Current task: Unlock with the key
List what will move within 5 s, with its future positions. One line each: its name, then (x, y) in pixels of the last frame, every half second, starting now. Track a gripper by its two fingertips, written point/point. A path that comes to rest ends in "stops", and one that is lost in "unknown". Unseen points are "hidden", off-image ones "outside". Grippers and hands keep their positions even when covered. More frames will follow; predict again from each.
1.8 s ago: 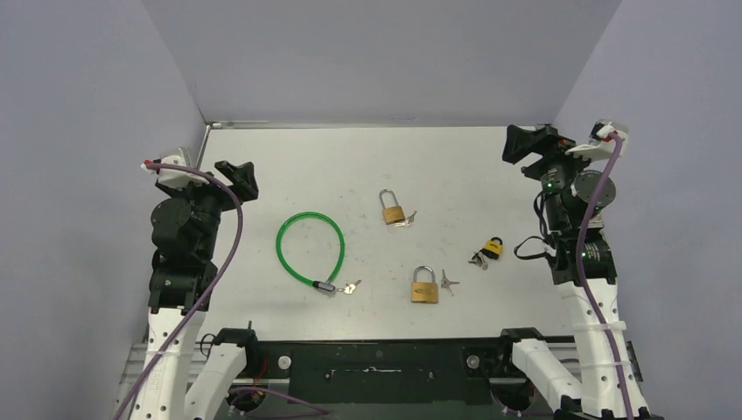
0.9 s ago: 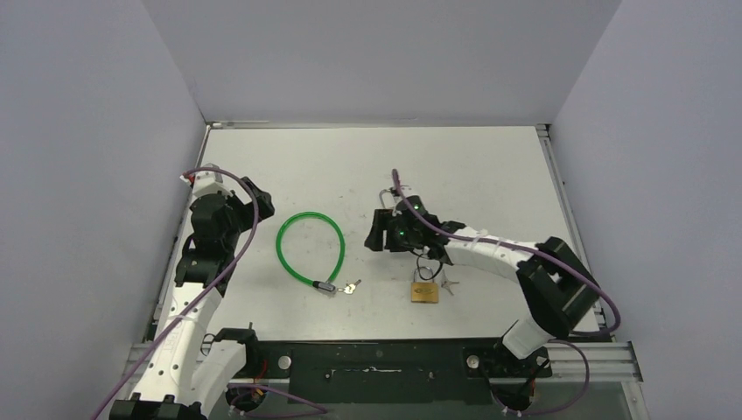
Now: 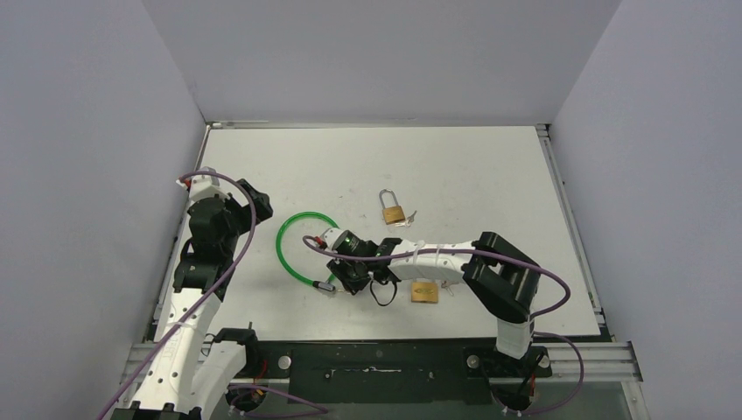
silver cable-lock keys: (350, 287) (350, 288) (351, 262) (352, 238) (354, 237) (353, 236) (357, 232) (359, 244) (359, 247) (359, 247) (367, 246)
robot's left gripper: (236, 210)/(265, 195) (237, 211)/(266, 196) (288, 228)/(309, 218) (341, 233)/(352, 231) (349, 226)/(353, 224) (350, 222)/(350, 222) (360, 217)/(360, 217) (363, 225)/(363, 225) (363, 229)/(363, 229) (362, 225)/(362, 226) (313, 197)/(336, 199)
robot's right gripper: (347, 286)/(350, 282) (349, 282)/(349, 282) (349, 238)/(349, 238) (355, 233)/(355, 233) (357, 230)/(357, 230) (357, 229)/(378, 224) (362, 240)/(367, 230) (362, 241)/(363, 238) (362, 241)/(362, 241) (360, 242)/(360, 242) (371, 243)/(371, 243)

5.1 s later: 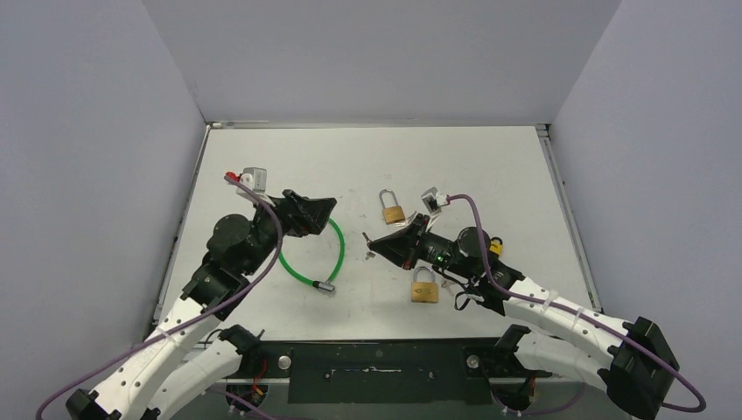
green cable lock: (311, 251) (311, 251) (311, 251) (313, 248) (320, 245) (334, 243) (348, 241) (366, 246) (375, 256) (366, 254) (347, 259)
silver cable-lock keys: (369, 246) (378, 264) (384, 274) (390, 272) (395, 270) (400, 267) (404, 264) (389, 240) (379, 229) (376, 233) (392, 239)
robot's left gripper: (312, 198)/(336, 199) (313, 245)/(338, 243) (328, 255)/(345, 256) (341, 237)/(344, 237) (354, 240)/(354, 240) (374, 224)/(374, 224) (364, 240)/(365, 240) (375, 242)/(375, 243) (379, 242)/(386, 247) (368, 248)/(380, 251) (335, 250)/(352, 249)
robot's right gripper: (371, 244)/(371, 244) (385, 265)/(385, 265) (385, 271)/(385, 271) (390, 268)/(390, 268) (397, 265)/(397, 265) (404, 260)/(404, 260) (406, 259)/(406, 259) (387, 232)/(387, 232) (378, 227)/(378, 227) (373, 228)/(373, 228) (390, 231)/(390, 231)

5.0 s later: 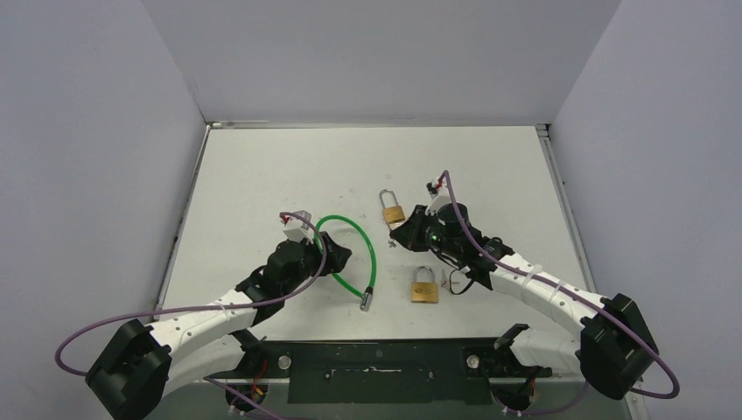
green cable lock: (347, 259) (342, 265) (340, 267) (340, 267) (340, 267) (340, 265) (342, 244) (340, 228) (340, 231) stops
silver cable-lock keys: (392, 239) (399, 250) (404, 252) (413, 258) (419, 260) (424, 258) (415, 258) (393, 268) (384, 271) stops
robot's left gripper: (333, 252)/(350, 251) (298, 276)/(322, 266) (301, 254)/(326, 248) (354, 260)/(377, 263) (364, 270)/(381, 273) (369, 276)/(374, 277) (373, 264)/(374, 264) (358, 211)/(359, 210) (356, 218)/(357, 217) stops
robot's right gripper: (392, 233)/(392, 233) (401, 247)/(401, 247) (405, 247)/(405, 247) (413, 255)/(413, 255) (421, 257)/(421, 257) (426, 256)/(426, 256) (418, 256)/(418, 256) (395, 264)/(395, 264) (385, 263)/(385, 263) stops

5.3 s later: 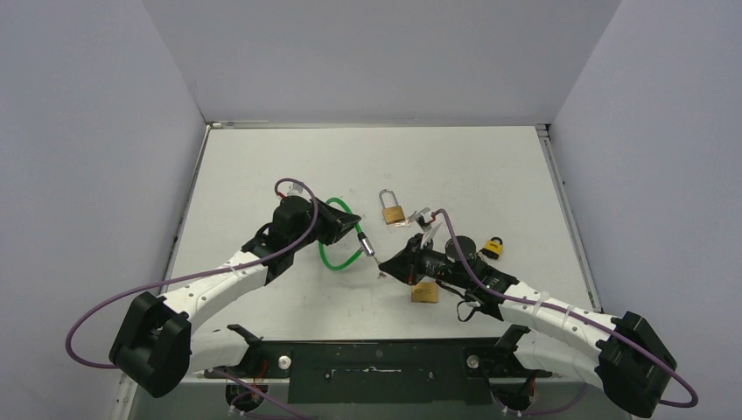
green cable lock: (343, 234) (341, 234) (338, 233) (336, 232) (341, 226) (348, 210) (351, 199) (352, 207) (352, 209) (350, 204) (349, 197)
silver cable-lock keys: (380, 268) (377, 266) (373, 263) (370, 259) (371, 250) (375, 241) (378, 236) (375, 233) stops
robot's left gripper: (359, 220)/(359, 219) (359, 220)/(360, 219) (358, 219)/(359, 218) (353, 217)/(353, 215) (351, 210)/(351, 208) (351, 189)/(351, 188) (351, 185)/(351, 184) (348, 186)/(348, 184) (348, 187)/(347, 186) stops
robot's right gripper: (381, 265)/(381, 265) (379, 264)/(379, 264) (378, 262)/(378, 262) (371, 252)/(371, 252) (376, 241)/(376, 241) (377, 229)/(377, 229) (404, 201)/(395, 213) (403, 227)/(414, 215) (365, 248)/(376, 228) (365, 233)/(366, 232) (369, 226)/(371, 225)

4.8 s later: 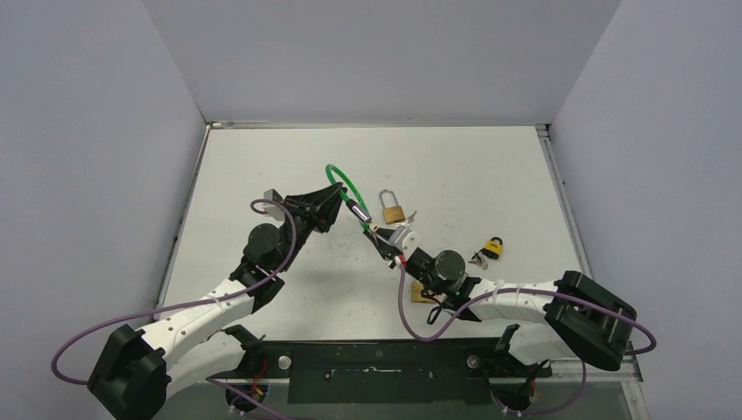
green cable lock: (349, 197) (349, 196) (345, 193) (340, 197) (339, 218) (337, 228) (336, 215) (341, 207) (330, 213) (319, 219) (311, 227)
silver cable-lock keys: (372, 227) (372, 228) (369, 228) (364, 233) (353, 251) (341, 258) (337, 256) (337, 254) (318, 263) (300, 273) (286, 280)
robot's left gripper: (344, 186)/(343, 185) (339, 189)/(339, 188) (340, 188)/(339, 187) (329, 188)/(328, 187) (318, 206)/(318, 204) (330, 210)/(331, 209) (334, 207)/(334, 207) (340, 201)/(340, 201) (307, 199)/(308, 197) (285, 221)/(293, 207) (251, 242)/(270, 219)
robot's right gripper: (367, 227)/(368, 226) (371, 225)/(372, 223) (366, 222)/(367, 221) (377, 210)/(378, 209) (380, 233)/(381, 231) (368, 242)/(390, 223) (384, 230)/(410, 215) (385, 229)/(411, 221) (390, 234)/(414, 229) (395, 233)/(421, 231) (401, 238)/(424, 238)

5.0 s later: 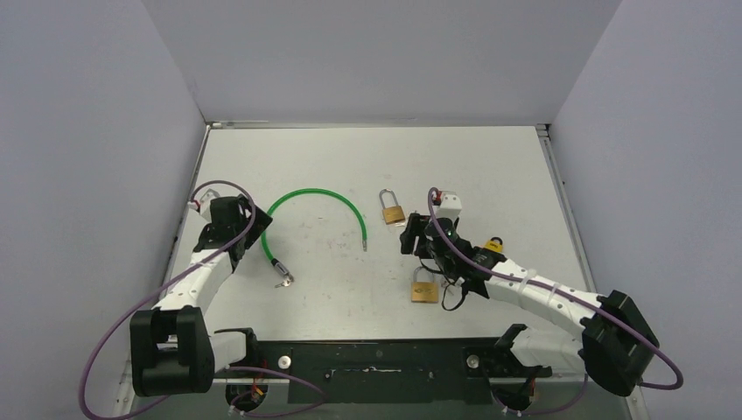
small silver padlock keys: (407, 220) (407, 220) (407, 220) (405, 221) (403, 209) (385, 229) (378, 240) (375, 238) stops
robot's left gripper: (247, 241)/(267, 219) (252, 221)/(274, 204) (259, 226)/(281, 211) (259, 227)/(281, 212) (282, 216)/(300, 204) (358, 225)/(372, 221) (372, 221)/(377, 219) (378, 220)/(378, 220) (375, 208)/(375, 208) stops
robot's right gripper: (404, 236)/(425, 237) (410, 213)/(420, 215) (408, 217)/(416, 218) (407, 216)/(407, 216) (407, 211)/(407, 211) (379, 224)/(379, 224) (376, 236)/(376, 236) (371, 243)/(383, 231) (375, 236)/(386, 225) (383, 229)/(385, 225) (380, 230)/(382, 228)

